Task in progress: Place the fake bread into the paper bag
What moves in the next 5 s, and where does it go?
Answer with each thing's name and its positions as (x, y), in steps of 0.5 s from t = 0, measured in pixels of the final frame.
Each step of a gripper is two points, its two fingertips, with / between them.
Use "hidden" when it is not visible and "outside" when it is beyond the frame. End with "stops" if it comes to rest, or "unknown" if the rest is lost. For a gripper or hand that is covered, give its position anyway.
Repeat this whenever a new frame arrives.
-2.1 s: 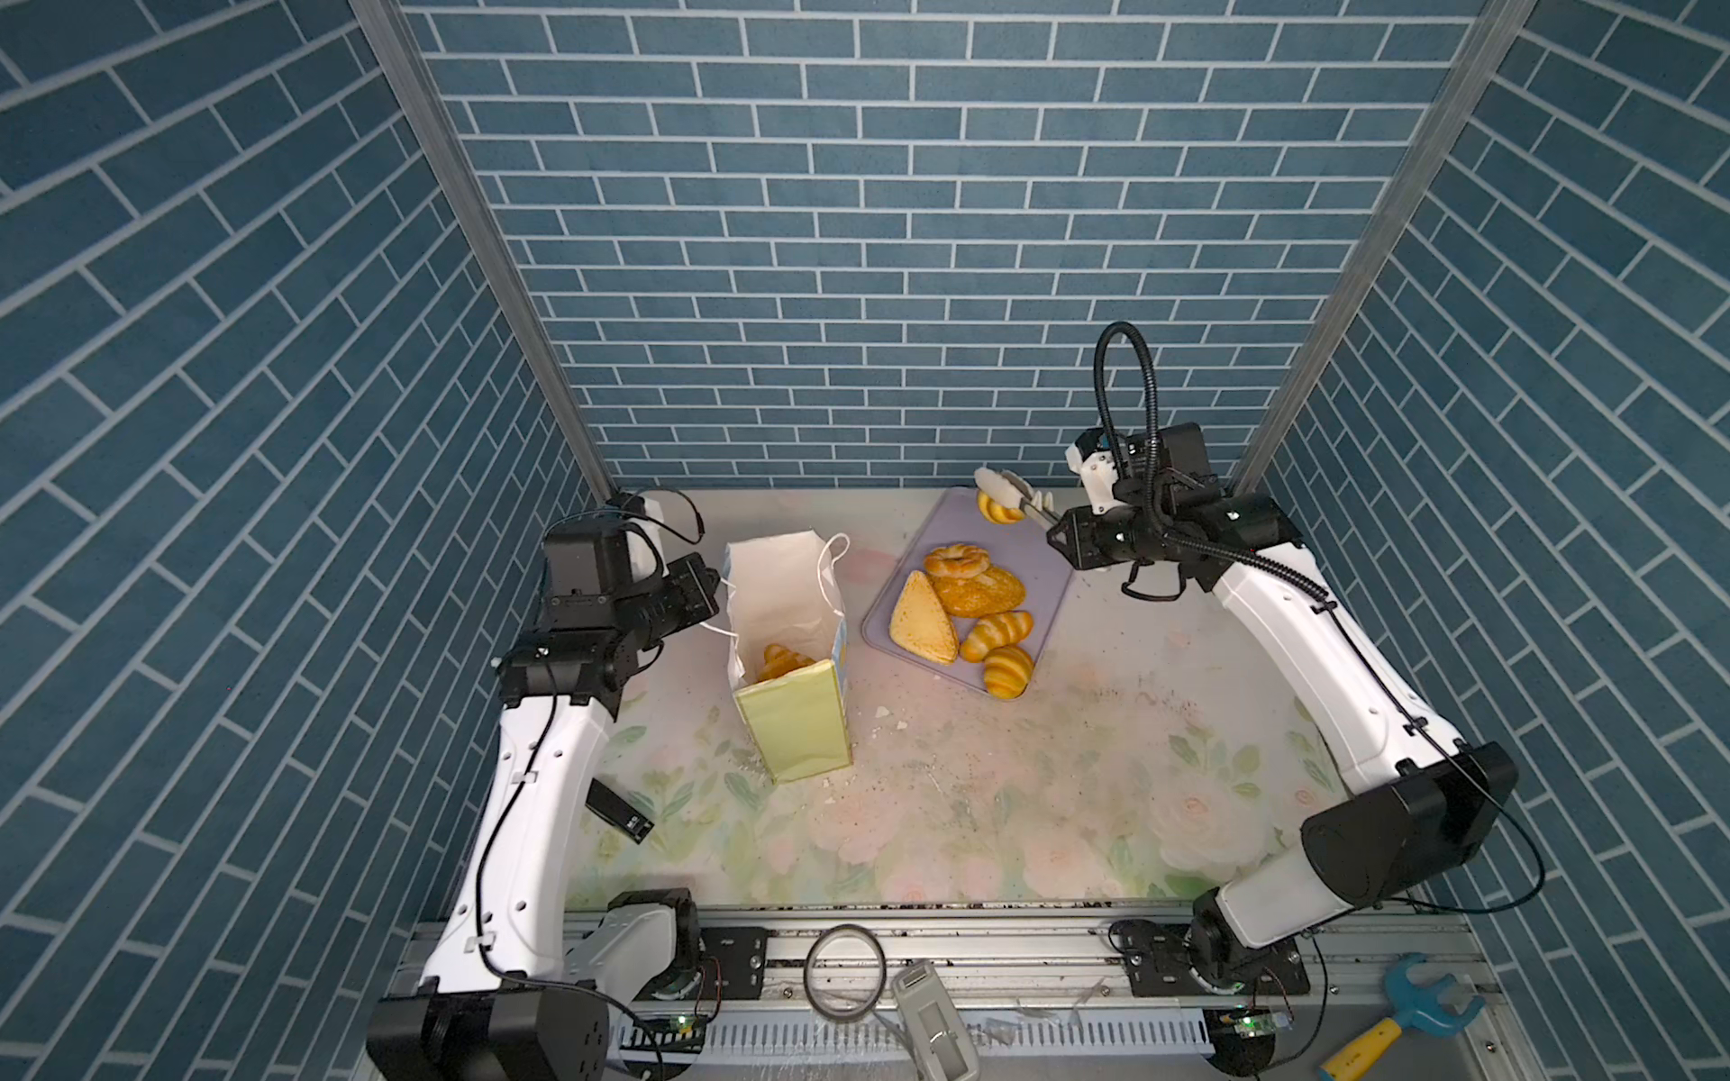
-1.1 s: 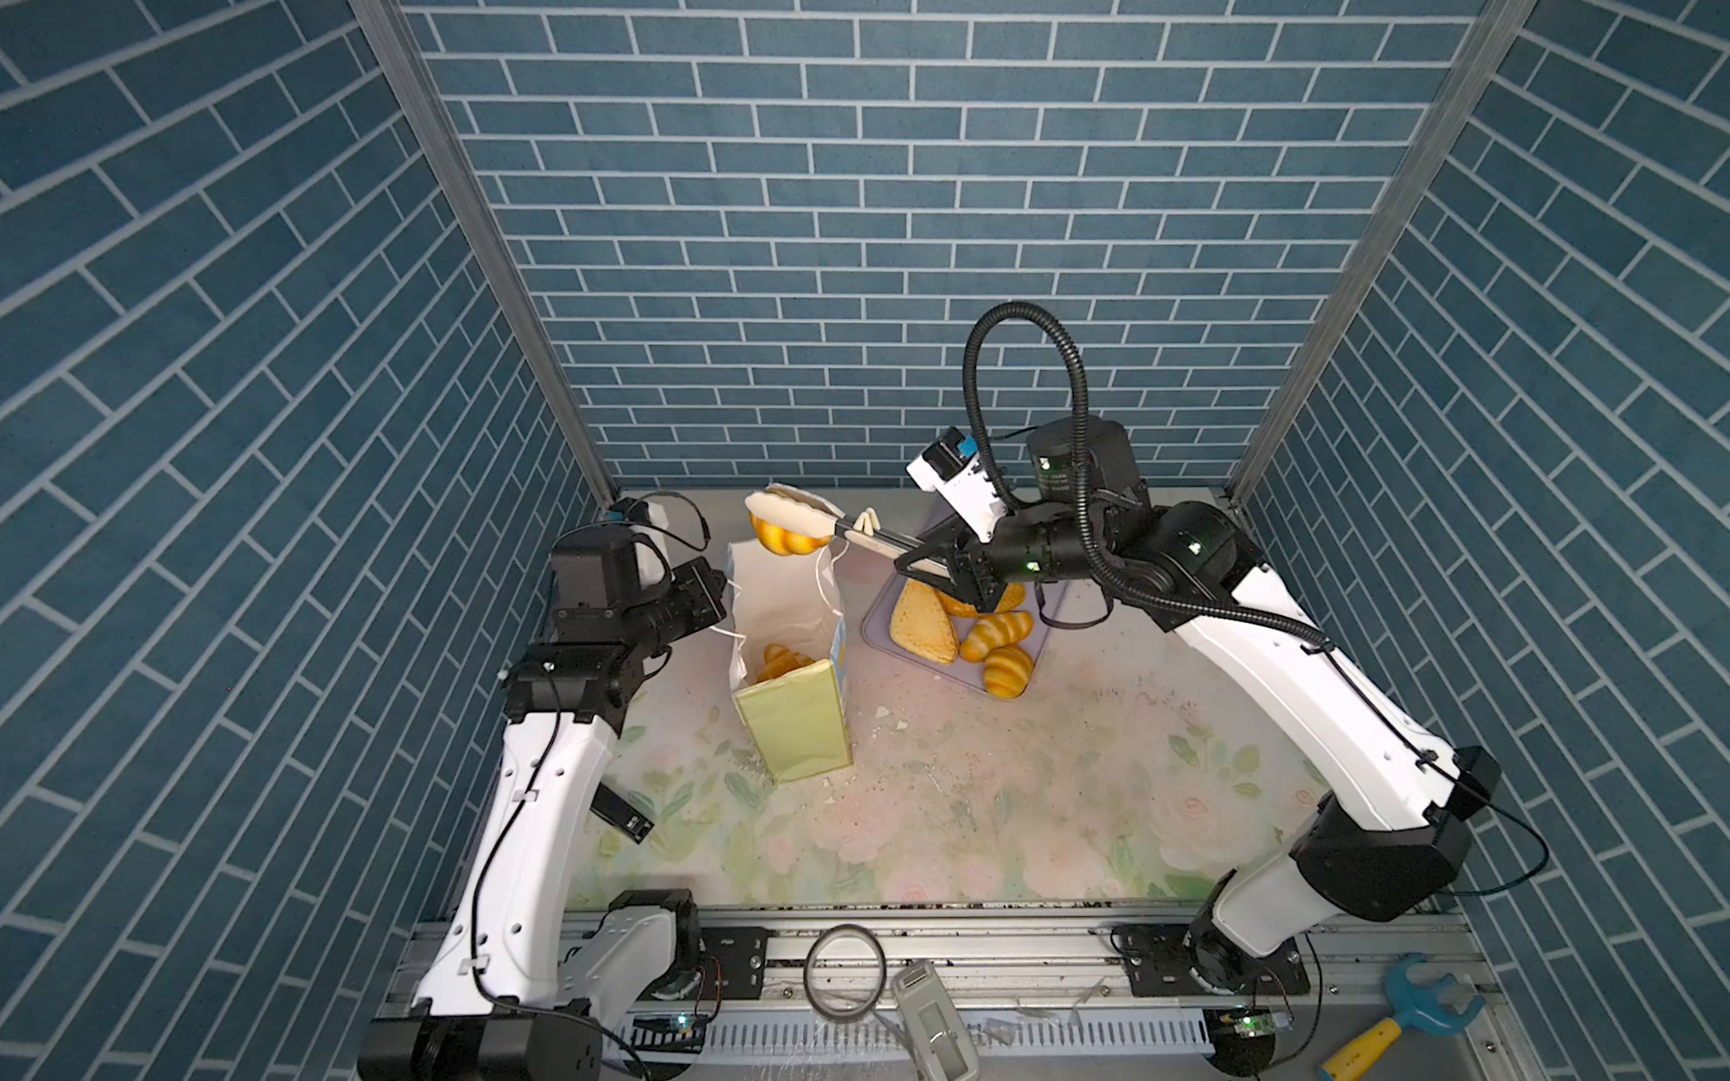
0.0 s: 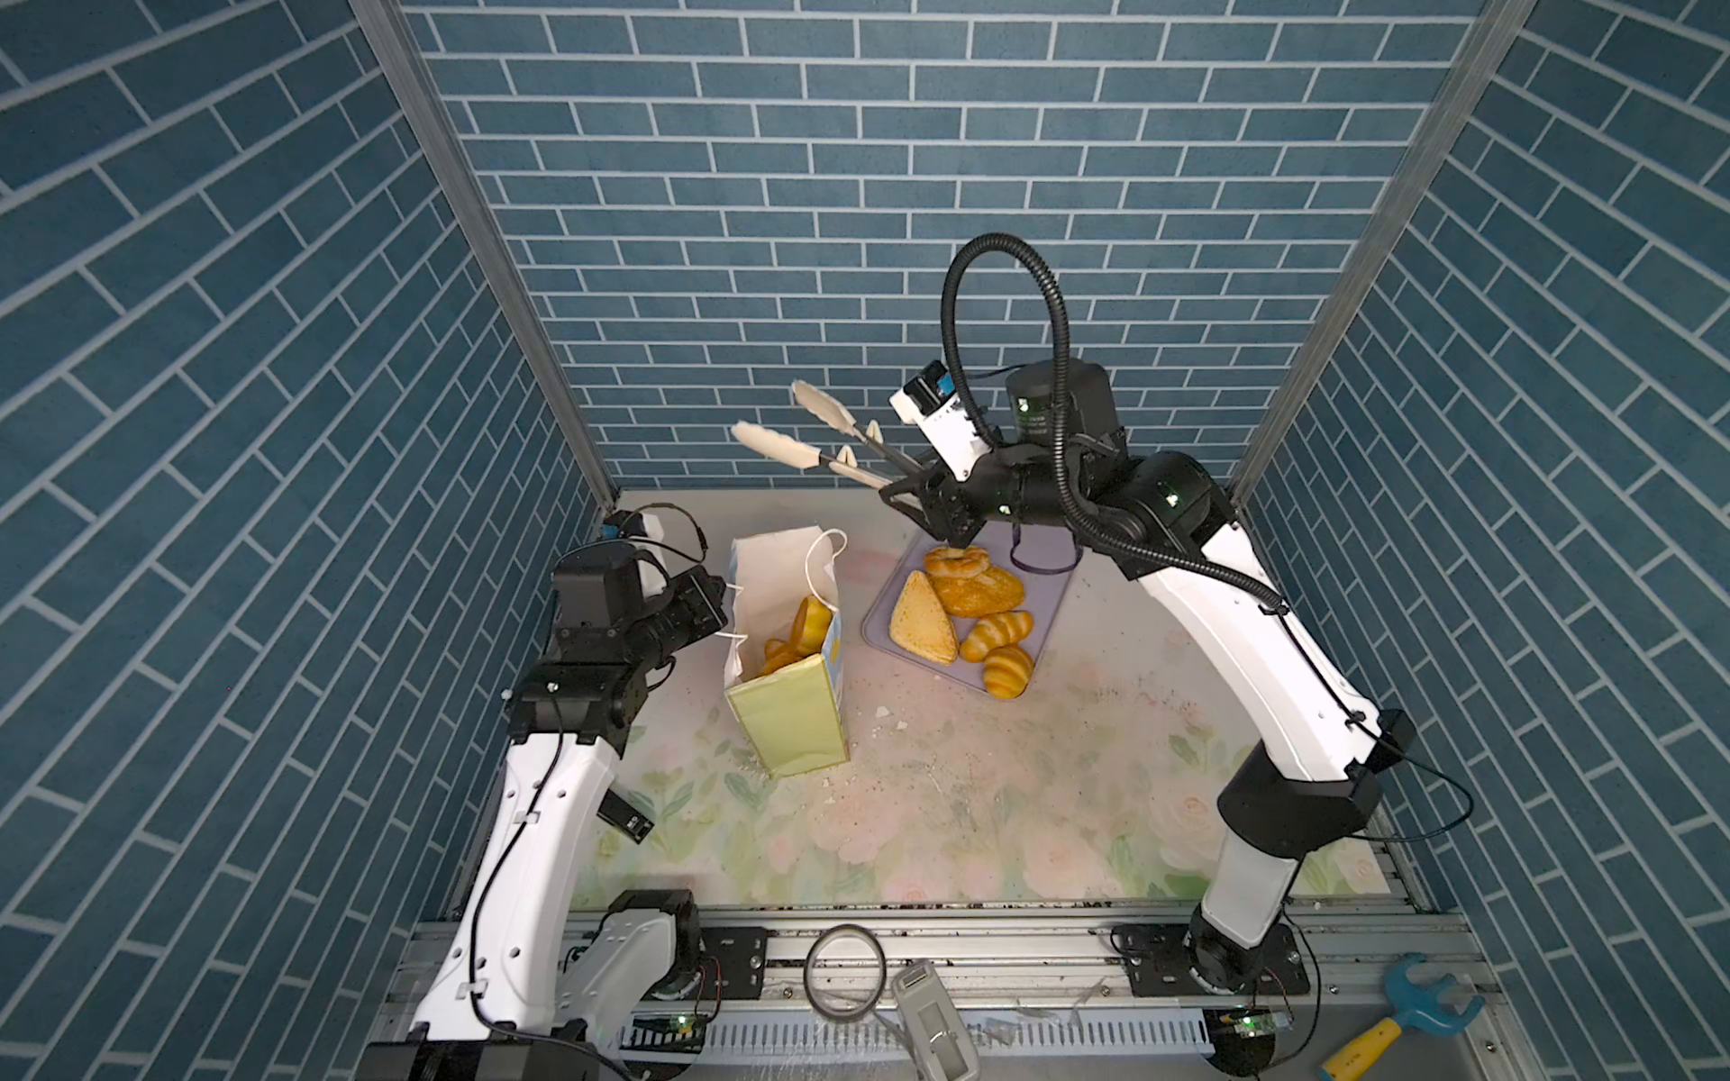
twisted ring bread: (957, 562) (957, 562) (957, 562) (957, 562) (957, 562) (958, 561) (971, 552) (989, 517) (968, 486) (876, 479) (827, 498)
robot's right gripper: (885, 493)/(908, 469) (977, 518)/(1002, 503) (1020, 580)/(1049, 567) (1002, 572)/(1034, 561) (987, 578)/(1018, 569) (988, 583)/(1014, 576) (1003, 573)/(1025, 566) (1024, 550)/(1047, 543) (1020, 538)/(1043, 527) (957, 543)/(977, 524) (931, 553)/(949, 527)

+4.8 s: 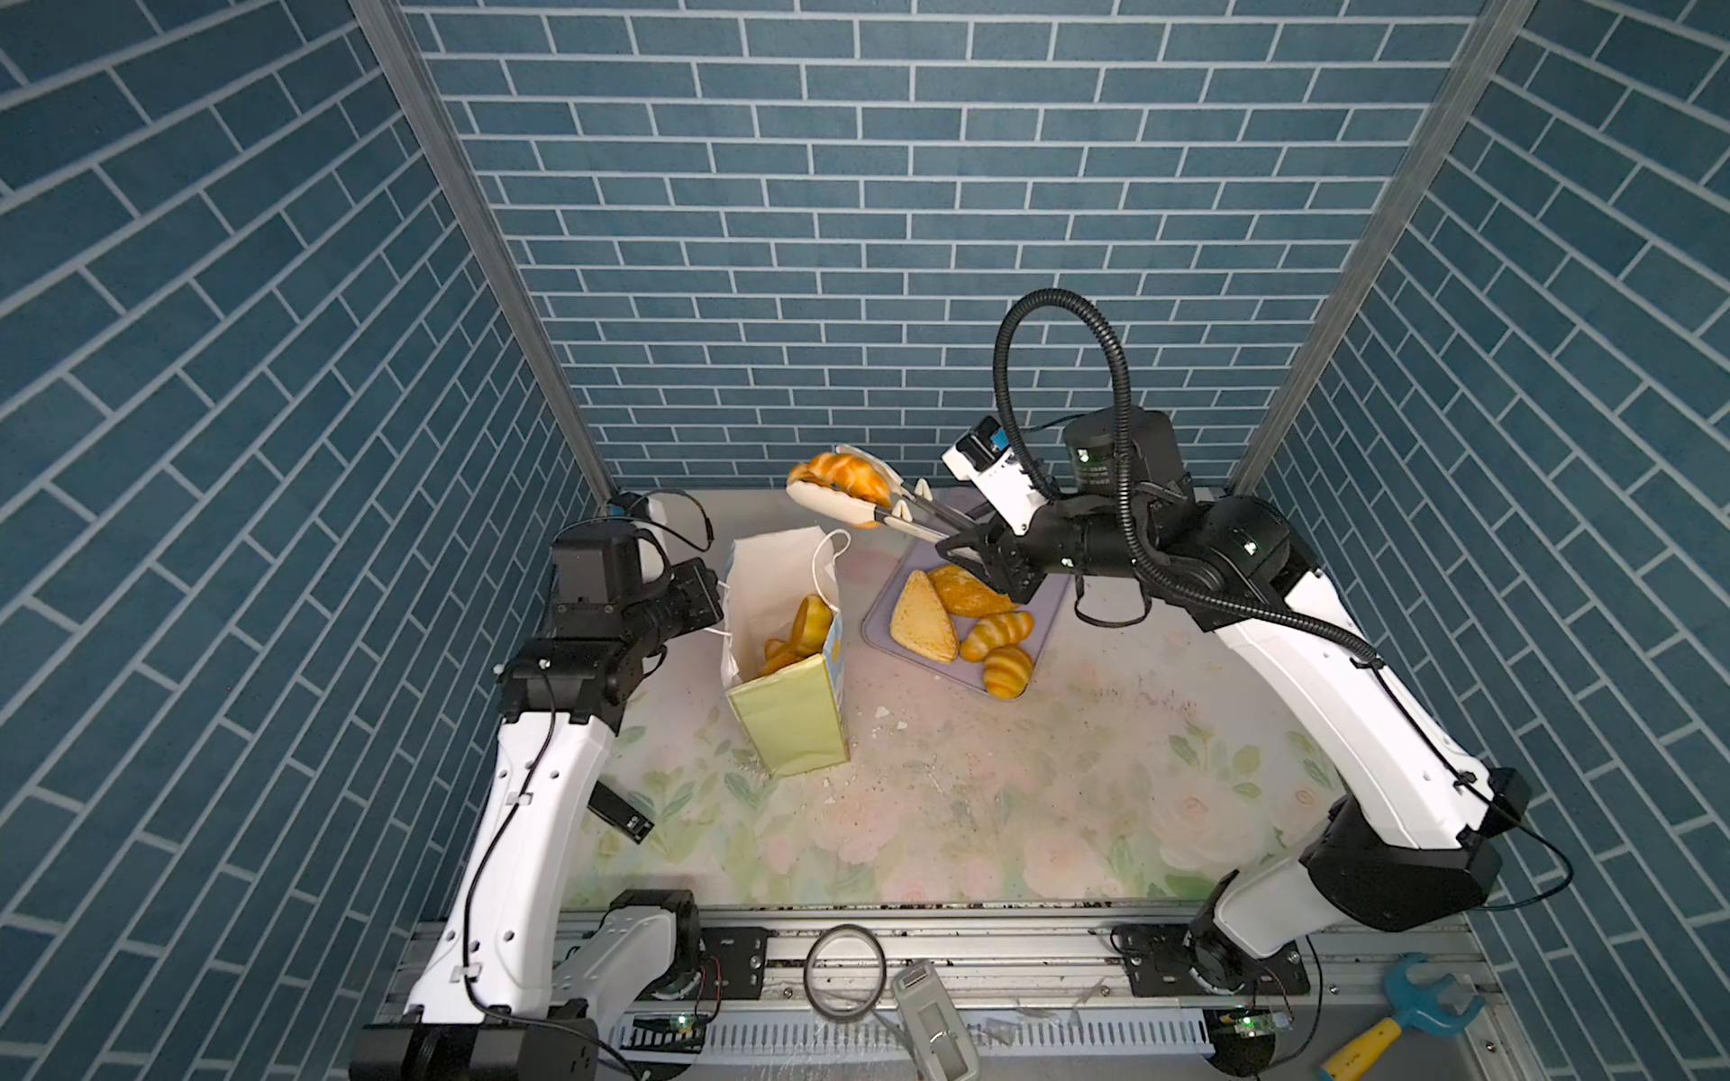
twisted ring bread: (843, 481) (796, 531) (784, 578) (780, 629) (778, 651) stops
robot's right gripper: (939, 549)/(958, 526) (900, 583)/(914, 554) (883, 618)/(897, 583) (881, 620)/(898, 578) (880, 606)/(899, 561) (937, 549)/(964, 509) (1037, 513)/(1074, 497) (1057, 572)/(1091, 564) (1027, 612)/(1054, 602) (1000, 654)/(1024, 640) (976, 644)/(1000, 629)

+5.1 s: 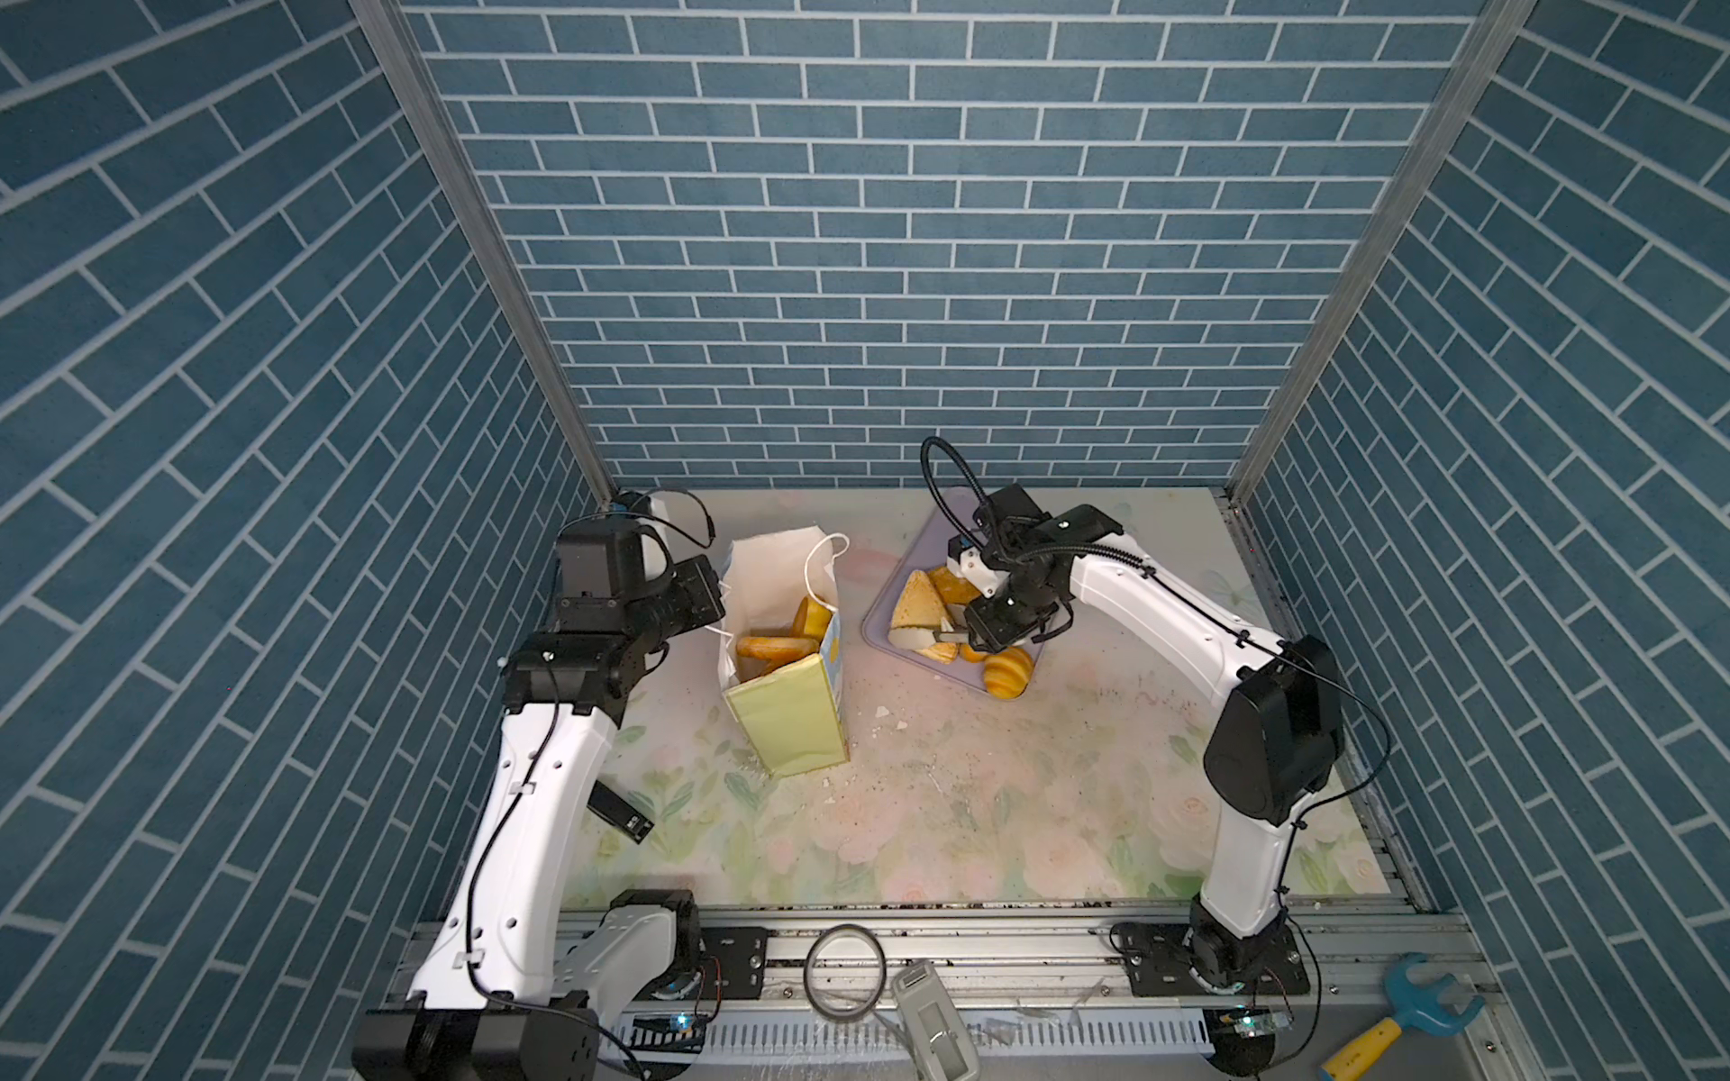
triangular bread: (922, 616) (924, 614) (927, 616) (932, 595) (938, 568) (944, 498) (904, 448) (819, 484) (768, 539) (767, 599) (779, 629)
robot's right gripper: (974, 646)/(998, 631) (974, 648)/(994, 636) (981, 653)/(998, 642) (989, 639)/(1005, 629) (1002, 619)/(1018, 608) (1021, 566)/(1039, 556) (1000, 531)/(1017, 518) (929, 556)/(942, 537) (896, 598)/(906, 577) (891, 649)/(902, 625) (902, 640)/(922, 603)

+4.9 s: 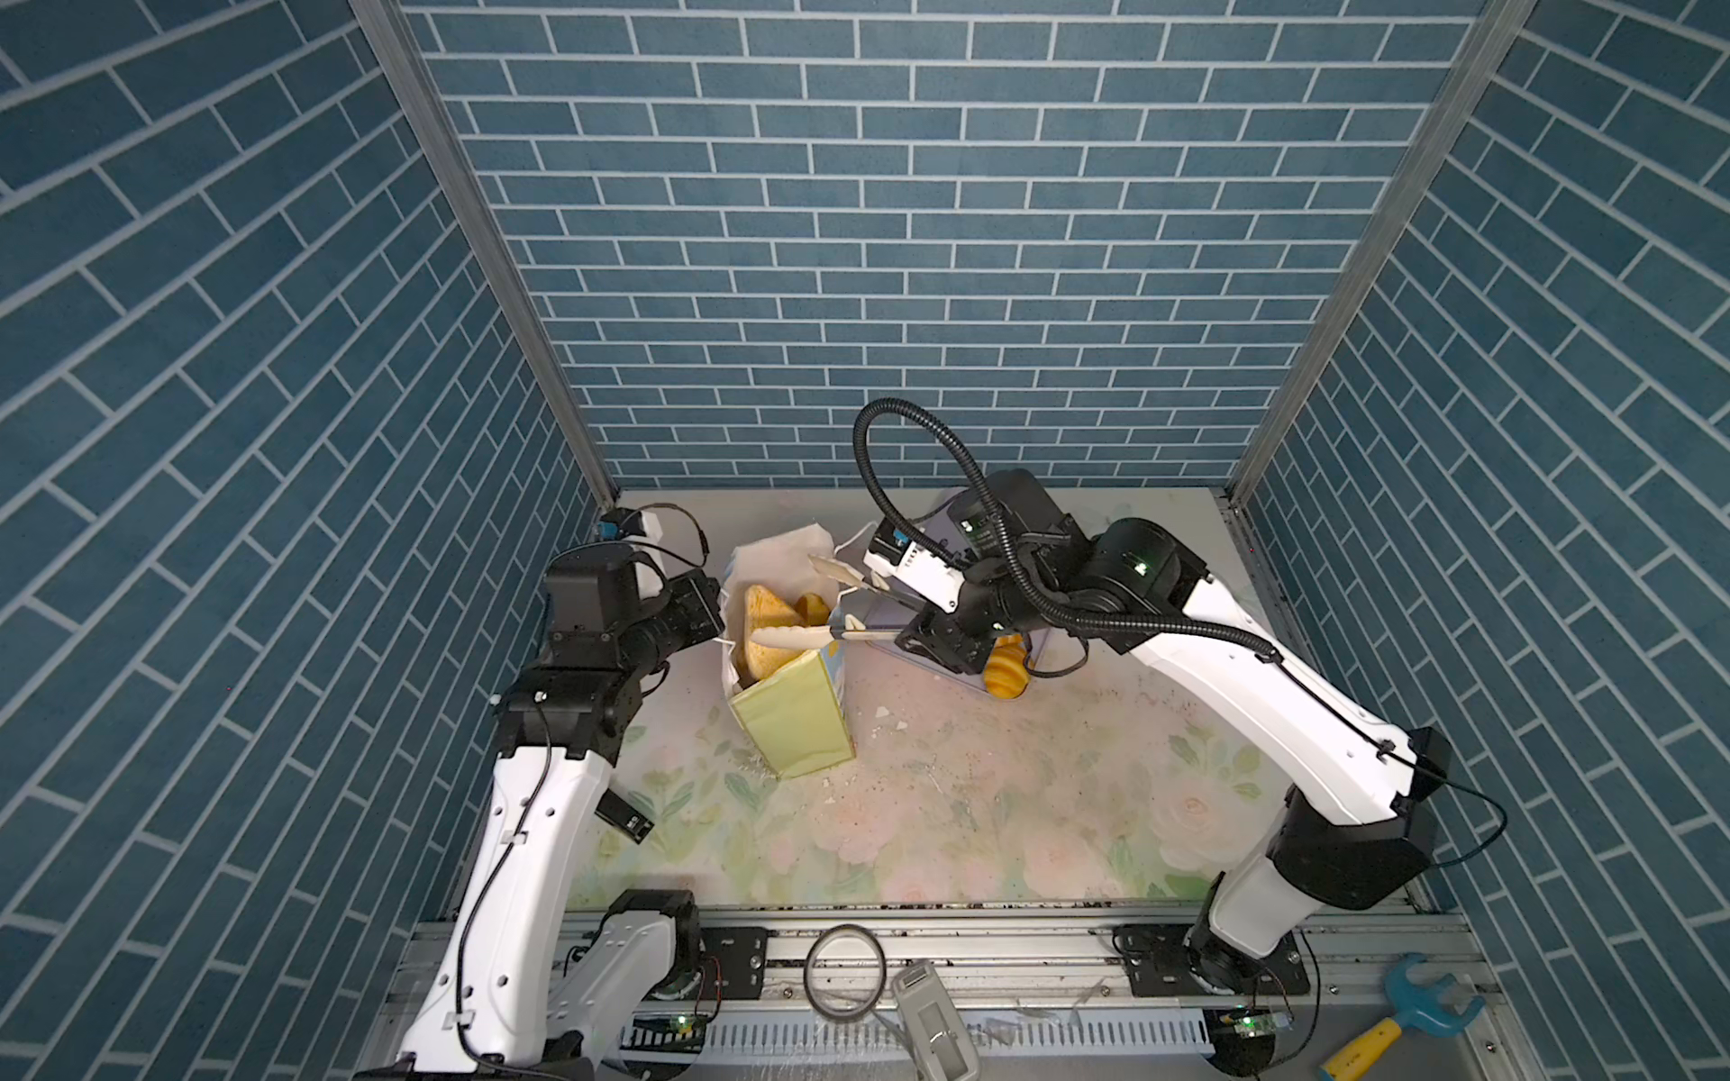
large oval bread loaf: hidden hidden (973, 586) (973, 586) (973, 586) (971, 584) (998, 562) (1003, 559) (1004, 555) (1006, 551) (992, 520)
robot's right gripper: (900, 643)/(919, 607) (905, 604)/(925, 569) (1002, 507)/(1032, 481) (1066, 559)/(1097, 540) (1034, 593)/(1060, 572) (1021, 604)/(1043, 580) (1028, 563)/(1050, 545) (1034, 574)/(1060, 557) (1048, 589)/(1069, 576) (1045, 575)/(1066, 565) (1045, 551)/(1067, 545)

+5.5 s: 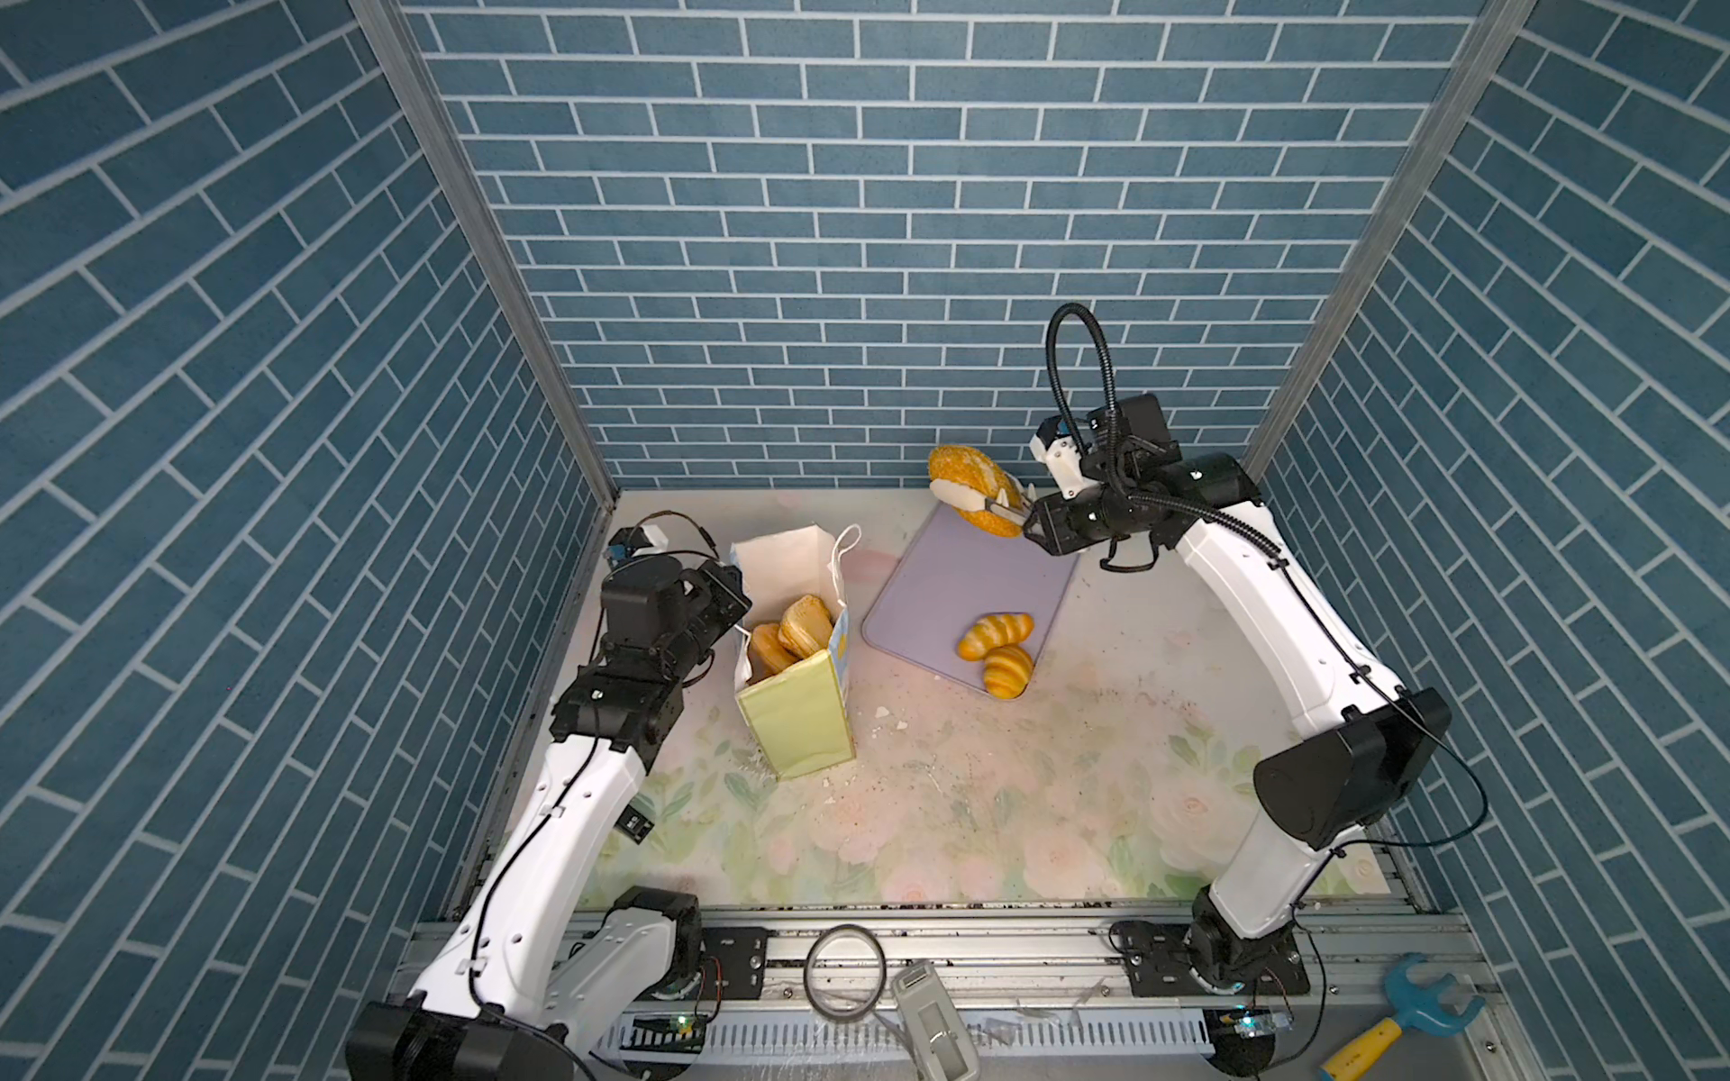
large oval bread loaf: (978, 489) (924, 456) (868, 424) (778, 497) (768, 519) (769, 514) (768, 538) (781, 554) (778, 595) stops
robot's left gripper: (735, 572)/(737, 570) (700, 568)/(733, 556) (692, 570)/(723, 563) (669, 568)/(696, 561) (686, 573)/(700, 569) (698, 579)/(700, 578) stops
robot's right gripper: (1025, 531)/(1049, 523) (997, 530)/(1022, 519) (953, 507)/(979, 489) (850, 578)/(874, 555) (841, 592)/(867, 575) (838, 594)/(866, 580) (834, 618)/(862, 603) (842, 636)/(873, 620) (843, 633)/(881, 613) (838, 619)/(871, 598) (836, 642)/(869, 617)

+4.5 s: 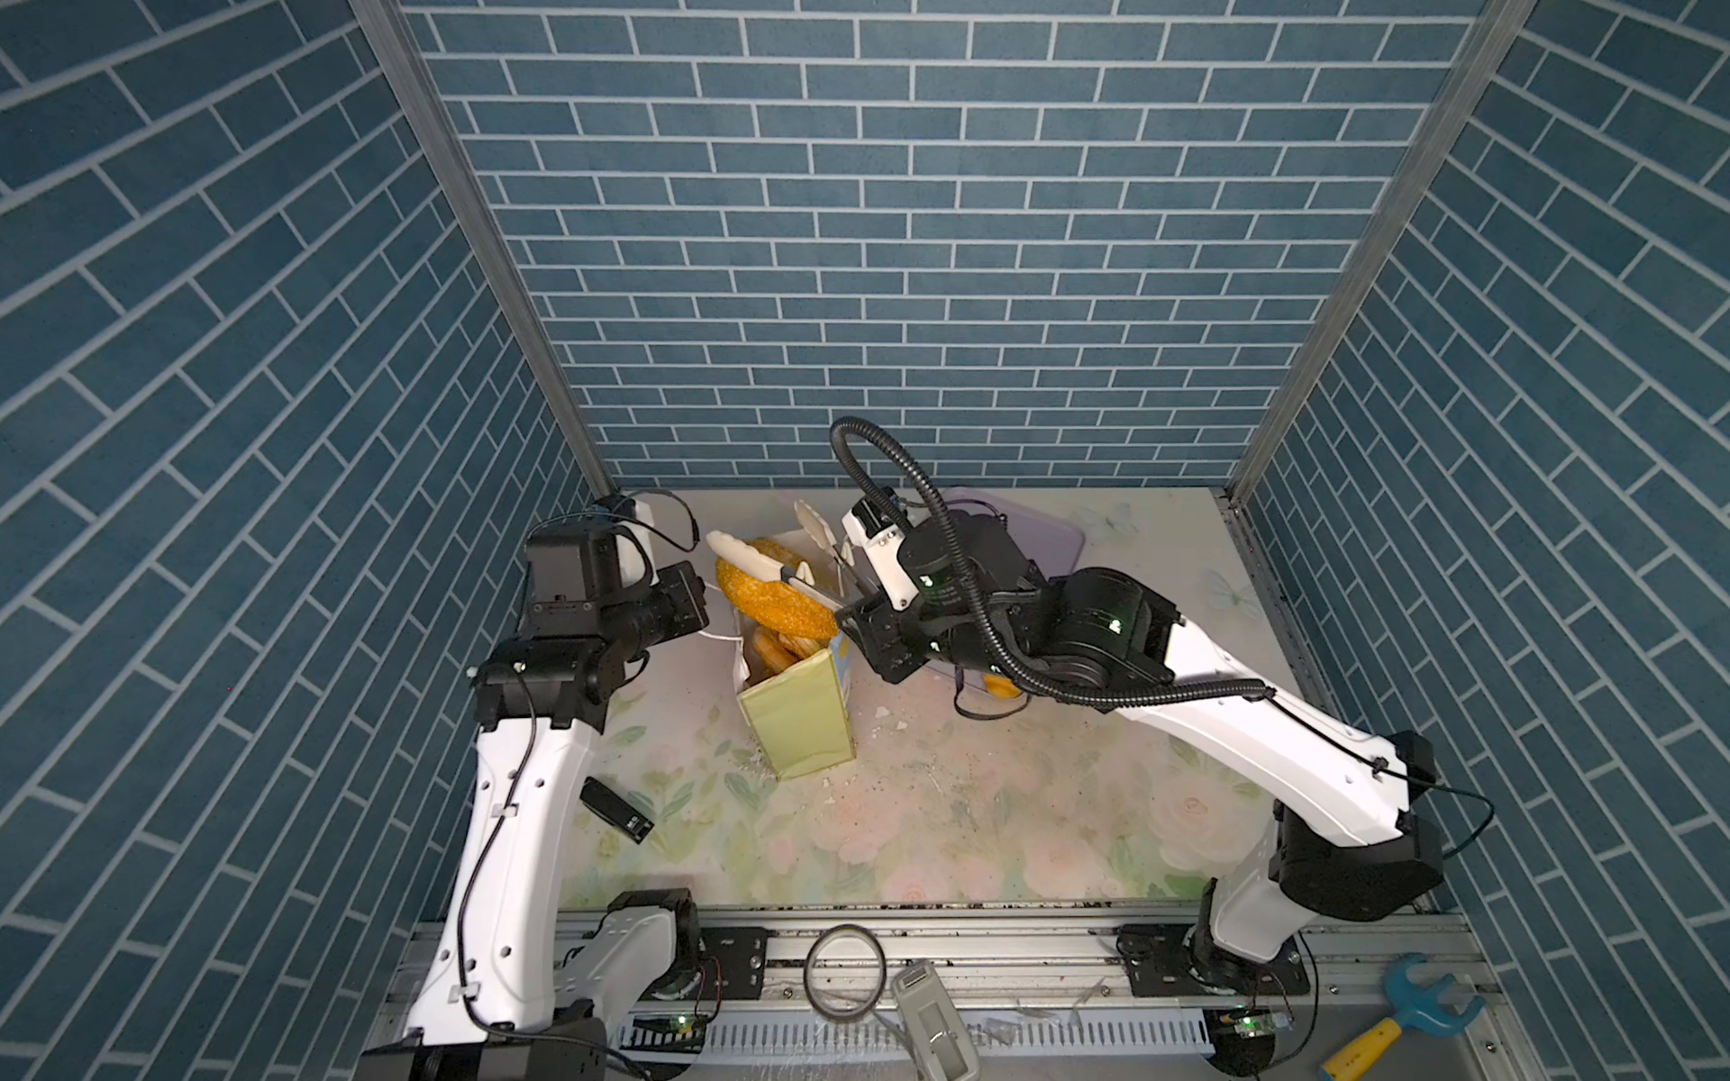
triangular bread: (805, 632) (804, 632) (803, 632) (811, 624) (811, 624) (811, 624) (811, 624) (828, 601) (850, 573) (857, 570) (878, 570)
large oval bread loaf: (778, 595) (782, 596) (783, 608) (781, 618) (773, 618) (768, 619) (768, 619) (786, 613) (811, 607) (816, 605) (833, 600)
green and white paper bag: (792, 654) (792, 654) (792, 654) (792, 654) (789, 654) (787, 654) (787, 654) (811, 638) (843, 619) (849, 616) (865, 611)
robot's left gripper: (700, 583)/(701, 583) (701, 583)/(701, 583) (698, 590)/(698, 590) (707, 595)/(707, 595) (699, 589)/(713, 584) (714, 545)/(755, 545) (788, 519)/(835, 532) (866, 529)/(866, 529) (869, 490)/(869, 490) (885, 487)/(887, 488) (914, 486)/(916, 486)
robot's right gripper: (838, 619)/(871, 598) (836, 642)/(869, 617) (846, 622)/(881, 597) (841, 596)/(872, 570) (969, 498)/(1003, 481) (1061, 582)/(1093, 575) (1067, 634)/(1097, 631) (1067, 634)/(1096, 631) (1057, 634)/(1086, 632) (1059, 630)/(1088, 628) (1070, 628)/(1098, 627)

